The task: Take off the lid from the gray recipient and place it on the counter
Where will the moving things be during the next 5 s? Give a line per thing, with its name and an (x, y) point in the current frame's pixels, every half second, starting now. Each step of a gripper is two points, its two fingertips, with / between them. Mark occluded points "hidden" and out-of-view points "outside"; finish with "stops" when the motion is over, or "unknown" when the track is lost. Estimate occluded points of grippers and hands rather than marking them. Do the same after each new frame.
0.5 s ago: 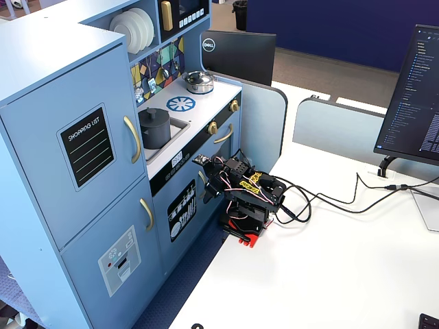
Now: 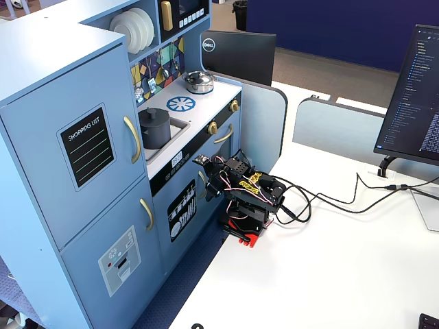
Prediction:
gray pot lid: (154, 117) (154, 117) (154, 117) (154, 117) (154, 117) (154, 117) (154, 117) (152, 112) (174, 96) (198, 99) (196, 108)
black robot gripper: (206, 202)/(207, 199) (191, 168)/(195, 164) (176, 134)/(182, 129) (161, 121)/(170, 114) (150, 120)/(160, 112) (145, 120)/(155, 112) (147, 118)/(152, 113) (146, 112)/(150, 108) (170, 94)/(174, 91) (194, 97)/(198, 95) (191, 106)/(195, 103)

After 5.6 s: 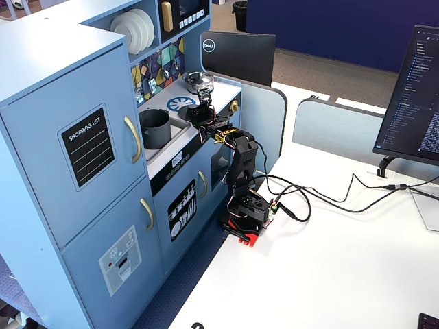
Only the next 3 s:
black robot gripper: (187, 111)/(192, 108) (182, 110)/(195, 106) (186, 110)/(198, 107) (194, 158)/(202, 151) (196, 193)/(199, 189) (206, 203)/(206, 200) (205, 203)/(206, 200)

